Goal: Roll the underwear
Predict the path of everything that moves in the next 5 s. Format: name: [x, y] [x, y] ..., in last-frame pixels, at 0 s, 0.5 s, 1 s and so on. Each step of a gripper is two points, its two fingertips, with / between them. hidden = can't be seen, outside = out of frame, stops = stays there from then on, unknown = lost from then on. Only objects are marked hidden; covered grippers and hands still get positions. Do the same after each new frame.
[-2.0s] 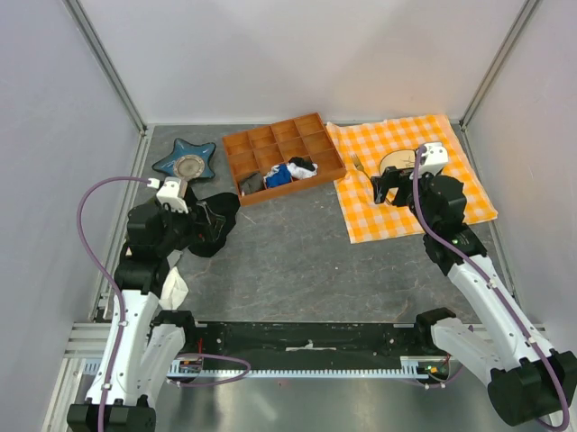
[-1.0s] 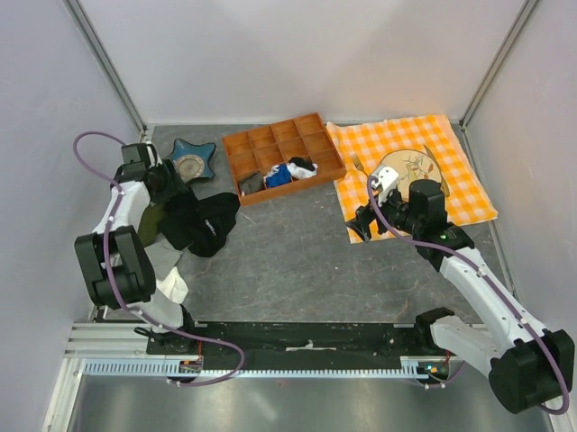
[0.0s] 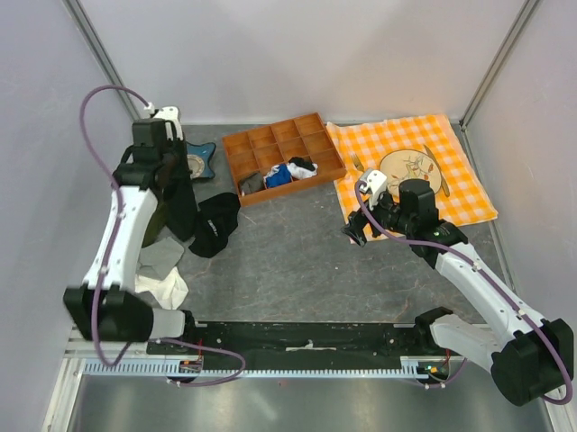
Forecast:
black underwear: [180, 202] [241, 180] [286, 239] [300, 249] [300, 249] [300, 249] [300, 249] [299, 246] [303, 261] [309, 288] [319, 253]
robot's left gripper: [185, 164]/[185, 164] [226, 145]/[226, 145] [280, 200]/[280, 200] [230, 207]/[241, 207] [252, 223]/[262, 230] [290, 258]/[302, 277] [307, 254]/[319, 274] [304, 248]/[311, 255] [308, 257]/[308, 257] [302, 291]/[302, 291] [296, 236]/[304, 240]
robot's right gripper: [342, 228]/[360, 206] [343, 229]/[361, 206] [348, 227]/[366, 204] [331, 264]/[334, 236] [338, 262]/[346, 238] [340, 250]/[341, 249] [334, 251]/[334, 251] [331, 252]/[331, 252] [334, 256]/[334, 256] [331, 279]/[331, 279] [343, 229]/[344, 229]

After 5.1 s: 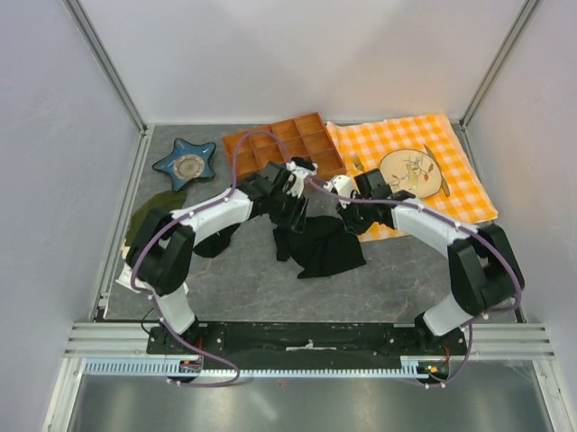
black underwear: [321, 245] [321, 245] [321, 245] [321, 245] [321, 245] [322, 245] [323, 245] [322, 248] [330, 252] [332, 255] [318, 257]
robot's left gripper: [294, 226]/[305, 231] [266, 210]/[283, 220] [235, 225]/[254, 235] [231, 225]/[250, 234] [238, 230]/[259, 242] [263, 249]/[281, 258] [277, 254]/[288, 260] [283, 250]/[283, 250] [293, 246]/[293, 246] [285, 265]/[285, 265] [253, 228]/[263, 230]
robot's right gripper: [346, 229]/[348, 227] [343, 263]/[340, 241] [299, 260]/[296, 245] [294, 250]/[295, 239] [298, 240]/[298, 240] [309, 220]/[309, 220] [311, 219]/[311, 219] [316, 227]/[316, 227] [344, 210]/[344, 210] [358, 214]/[358, 214] [321, 208]/[325, 202]

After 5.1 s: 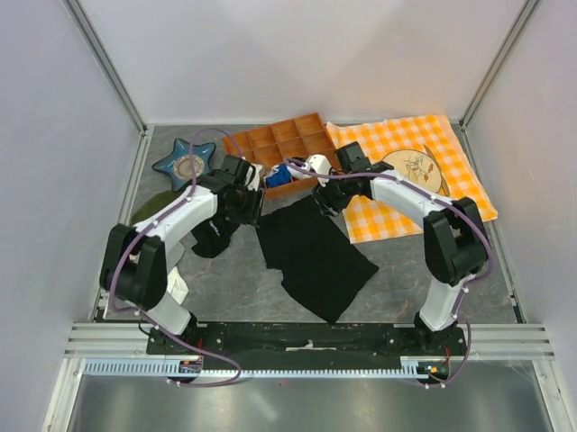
black underwear: [315, 257] [314, 257] [314, 259] [316, 266] [316, 266] [316, 266] [316, 266] [316, 266] [312, 261] [306, 251] [302, 235]
robot's left gripper: [247, 222]/[260, 224] [221, 209]/[248, 221] [235, 225]/[256, 236] [249, 232]/[266, 240] [254, 214]/[269, 221] [248, 209]/[264, 216] [254, 214]/[269, 220] [263, 213]/[272, 216] [268, 216]/[268, 216] [262, 193]/[262, 193] [267, 204]/[267, 204]
robot's right gripper: [323, 212]/[331, 200] [364, 279]/[357, 264] [367, 292]/[362, 285] [364, 300]/[355, 289] [325, 212]/[323, 200] [322, 210]/[322, 203] [321, 208]/[321, 208] [320, 209]/[320, 208] [320, 209]/[320, 209] [316, 190]/[316, 190] [326, 206]/[326, 206]

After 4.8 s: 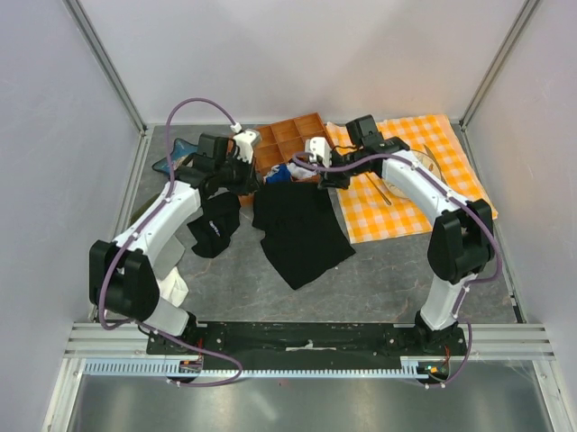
black underwear: [300, 230] [305, 243] [308, 249] [311, 252] [314, 254] [312, 253] [310, 252] [309, 251] [307, 250] [306, 249] [311, 253]
robot's left gripper: [261, 188]/[261, 188] [279, 237]/[279, 237] [288, 253]/[288, 253] [294, 264]/[294, 264] [289, 272]/[298, 276] [284, 243]/[289, 244] [273, 242]/[279, 243] [265, 234]/[283, 249] [288, 271]/[299, 295] [292, 269]/[301, 292] [303, 283]/[303, 283]
robot's right gripper: [319, 185]/[319, 185] [336, 226]/[336, 226] [342, 240]/[342, 240] [346, 245]/[346, 245] [356, 263]/[353, 256] [338, 228]/[338, 228] [338, 223]/[339, 221] [352, 271]/[341, 251] [348, 271]/[340, 258] [346, 267]/[342, 262] [348, 270]/[347, 268]

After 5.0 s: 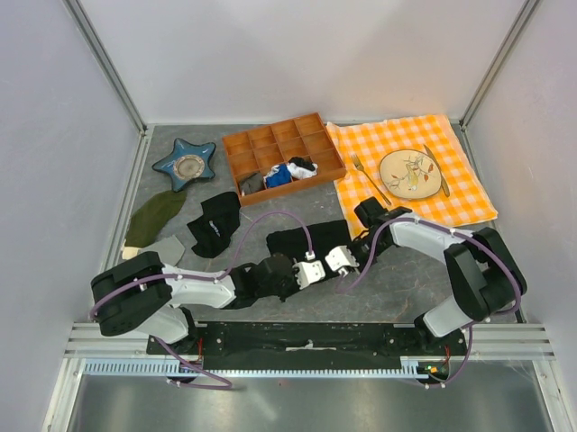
black underwear: [310, 251] [322, 275] [322, 282] [317, 275] [312, 269] [311, 261] [311, 257] stops
robot's left gripper: [303, 282]/[303, 282] [309, 307]/[309, 307] [306, 315]/[306, 315] [299, 297]/[299, 297] [282, 273]/[282, 273] [280, 265]/[280, 265] [271, 249]/[284, 253] [266, 245]/[280, 250] [267, 254]/[282, 261] [266, 249]/[283, 258] [266, 248]/[283, 256]
robot's right gripper: [347, 269]/[346, 267] [361, 291]/[360, 290] [358, 292]/[358, 292] [349, 274]/[349, 274] [334, 254]/[334, 254] [331, 248]/[331, 245] [330, 231]/[332, 216] [330, 237]/[330, 220] [332, 240]/[328, 218] [328, 239]/[320, 218] [330, 244]/[323, 226]

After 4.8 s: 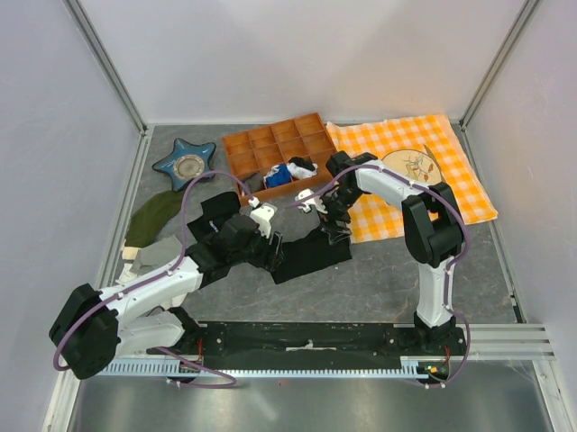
black underwear: [311, 255] [310, 258] [309, 262] [313, 264] [316, 265] [317, 263] [319, 260] stops
robot's left gripper: [266, 248]/[283, 256] [266, 248]/[283, 256] [266, 248]/[283, 256] [265, 245]/[282, 254] [268, 248]/[285, 258] [269, 248]/[285, 258] [270, 255]/[285, 262] [271, 262]/[286, 267] [274, 267]/[288, 272] [276, 268]/[290, 273] [290, 268]/[300, 272]
robot's right gripper: [330, 243]/[322, 224] [333, 248]/[326, 232] [330, 252]/[329, 247] [335, 251]/[335, 251] [341, 267]/[341, 266] [344, 254]/[344, 253] [342, 245]/[345, 229] [341, 240]/[344, 226] [337, 235]/[339, 228] [347, 254]/[347, 254] [338, 232]/[340, 222]

